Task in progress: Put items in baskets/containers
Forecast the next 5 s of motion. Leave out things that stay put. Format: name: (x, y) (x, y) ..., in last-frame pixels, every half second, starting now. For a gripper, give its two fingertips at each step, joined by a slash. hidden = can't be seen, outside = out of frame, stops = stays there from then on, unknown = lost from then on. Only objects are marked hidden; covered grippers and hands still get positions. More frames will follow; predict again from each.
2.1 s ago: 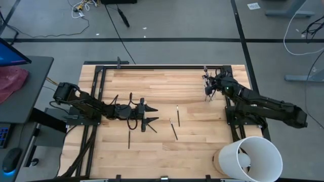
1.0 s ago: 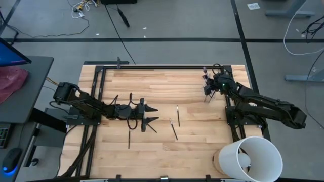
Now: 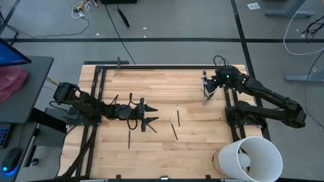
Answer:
slim black makeup brush: (129, 138) (129, 138) (129, 138) (129, 138) (129, 138) (129, 137) (130, 137) (130, 137) (131, 137) (136, 135) (143, 131)
robot's left gripper: (158, 110)/(159, 117) (158, 110)/(159, 117) (157, 110)/(158, 117) (150, 125)/(152, 130) (128, 128)/(132, 131) (122, 133)/(128, 136) (130, 133)/(135, 136) (129, 135)/(134, 138) (131, 135)/(132, 135) (137, 134)/(137, 135) (146, 127)/(146, 128)
robot's right gripper: (207, 80)/(212, 78) (185, 90)/(186, 88) (166, 110)/(167, 107) (166, 124)/(166, 121) (166, 115)/(167, 112) (164, 114)/(164, 111) (165, 128)/(164, 125) (165, 128)/(164, 125) (165, 131)/(165, 128) (169, 134)/(169, 130) (168, 136)/(168, 133)

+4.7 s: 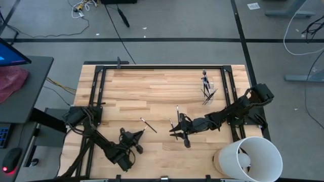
slim black makeup brush: (140, 133) (144, 130) (149, 134) (154, 136) (158, 134) (159, 134) (160, 133) (160, 133) (165, 129) (190, 105) (206, 87)
robot's left gripper: (142, 132)/(143, 132) (146, 127)/(147, 128) (151, 132)/(151, 132) (158, 134)/(158, 135) (160, 133)/(160, 134) (161, 132)/(161, 132) (162, 131)/(162, 131) (162, 131)/(163, 131) (162, 130)/(163, 131) (163, 127)/(167, 133) (164, 127)/(167, 133)
robot's right gripper: (170, 135)/(169, 132) (165, 135)/(165, 131) (158, 137)/(158, 131) (157, 134)/(157, 129) (163, 131)/(163, 128) (165, 137)/(164, 131) (165, 135)/(164, 132) (164, 132)/(164, 128) (164, 130)/(164, 130) (180, 108)/(180, 108) (206, 82)/(207, 82)

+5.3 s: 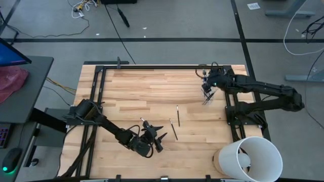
robot's left gripper: (164, 127)/(167, 132) (164, 127)/(167, 133) (164, 127)/(167, 133) (163, 128)/(167, 134) (156, 130)/(159, 136) (152, 130)/(155, 136) (148, 128)/(152, 134) (150, 133)/(152, 138) (153, 125)/(154, 127) stops
robot's right gripper: (211, 75)/(212, 75) (209, 76)/(210, 76) (208, 79)/(209, 78) (209, 77)/(214, 73) (183, 97)/(186, 94) (166, 133)/(166, 128) (174, 145)/(176, 141) (173, 146)/(175, 140) (170, 136)/(173, 131) (171, 129)/(174, 125) (174, 128)/(175, 128)

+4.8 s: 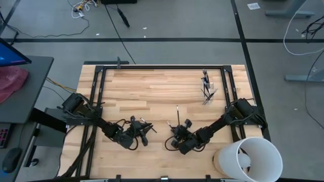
slim black makeup brush: (173, 130) (173, 129) (172, 132) (171, 130) (172, 131) (172, 134) (172, 135) (169, 136) (167, 135) (168, 135) (172, 135)
robot's left gripper: (152, 124)/(153, 125) (154, 128)/(154, 130) (154, 133)/(154, 136) (153, 135)/(154, 137) (162, 130)/(163, 135) (168, 128)/(168, 137) (170, 131)/(170, 137) (171, 136)/(171, 137) (169, 134)/(169, 135) stops
robot's right gripper: (173, 130)/(174, 128) (174, 129)/(174, 129) (172, 132)/(172, 132) (170, 131)/(170, 131) (171, 131)/(171, 131) (172, 134)/(172, 134) (173, 136)/(173, 136) (173, 138)/(173, 136) (173, 140)/(174, 134) (168, 139)/(168, 135) (168, 136)/(168, 136)

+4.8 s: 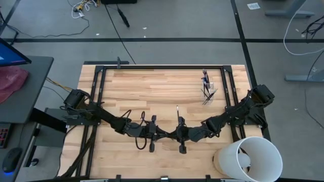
slim black makeup brush: (168, 135) (179, 134) (188, 114) (196, 90) (204, 79) (207, 80) (207, 83) (208, 85) (207, 87) stops
robot's left gripper: (170, 134)/(170, 135) (168, 132)/(168, 139) (159, 128)/(161, 134) (159, 126)/(161, 132) stops
robot's right gripper: (167, 137)/(167, 136) (176, 136)/(176, 135) (190, 120)/(190, 120) (195, 90)/(195, 90) (205, 74)/(205, 74) (208, 81)/(208, 81) (208, 84)/(208, 83) (207, 84)/(208, 83) (206, 85)/(208, 84) (204, 82)/(208, 79) (192, 94)/(193, 91)

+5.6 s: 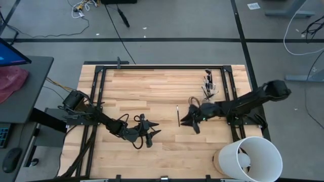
slim black makeup brush: (178, 116) (178, 116) (178, 116) (178, 116) (177, 119) (176, 124) (171, 123) (170, 129) (169, 130) (169, 132) (169, 133)
robot's left gripper: (159, 124)/(161, 130) (159, 124)/(161, 130) (159, 124)/(161, 130) (159, 124)/(161, 130) (159, 124)/(161, 130) (159, 125)/(161, 131) (159, 127)/(161, 133) (163, 125)/(164, 132) (163, 126)/(164, 133) (164, 129)/(164, 131) (164, 132)/(164, 132)
robot's right gripper: (181, 124)/(180, 121) (182, 120)/(184, 117) (175, 119)/(178, 116) (175, 114)/(180, 111) (181, 115)/(182, 115) (174, 123)/(175, 123) (169, 122)/(169, 122) (168, 129)/(168, 129) (167, 131)/(167, 131) (167, 132)/(167, 132) (167, 134)/(166, 133)

